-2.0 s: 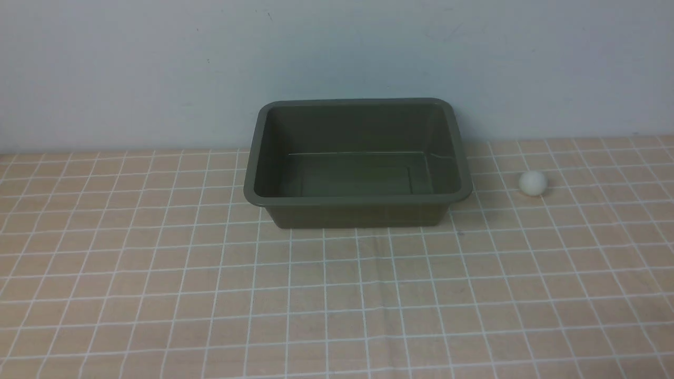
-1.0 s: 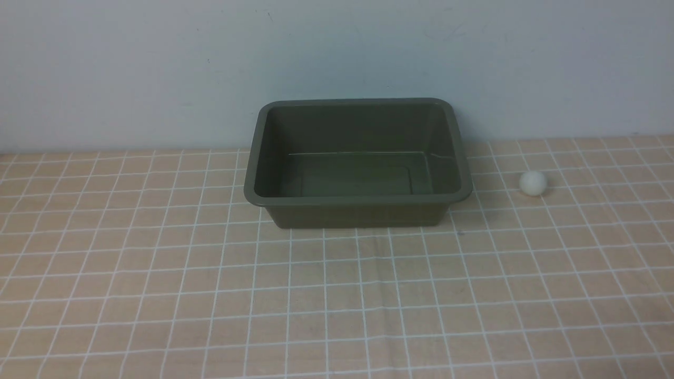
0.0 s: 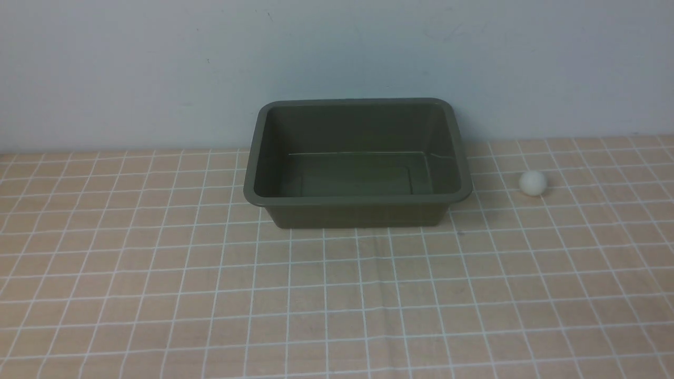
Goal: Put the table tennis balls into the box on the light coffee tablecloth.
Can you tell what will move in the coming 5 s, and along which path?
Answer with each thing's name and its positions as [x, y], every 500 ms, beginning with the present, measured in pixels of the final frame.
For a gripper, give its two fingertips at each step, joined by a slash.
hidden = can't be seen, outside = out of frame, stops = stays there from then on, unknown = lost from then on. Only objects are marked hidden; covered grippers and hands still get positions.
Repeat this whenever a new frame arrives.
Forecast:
robot's right gripper: outside outside outside [667, 234]/[668, 234] [592, 193]/[592, 193] [566, 178]/[567, 178] [557, 181]/[570, 180] [539, 190]/[585, 186] [530, 189]/[577, 181] [511, 173]/[554, 167] [518, 183]/[559, 175]

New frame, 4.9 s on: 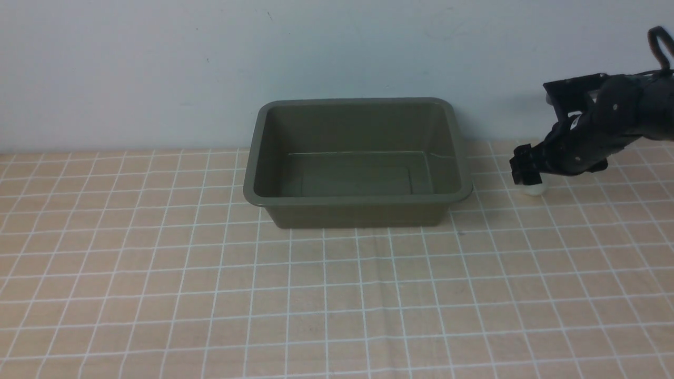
white table tennis ball: [533, 183] [533, 183] [532, 173] [509, 150] [452, 126] [419, 141] [394, 169] [378, 183] [363, 184] [350, 186] [343, 192]
robot's right gripper: [519, 178]/[561, 170] [518, 184]/[555, 176] [522, 185]/[546, 181] [506, 149]/[530, 149] [453, 118]/[473, 125] [364, 133]/[386, 128] [377, 175]/[399, 169] [371, 170]/[400, 161] outside outside outside

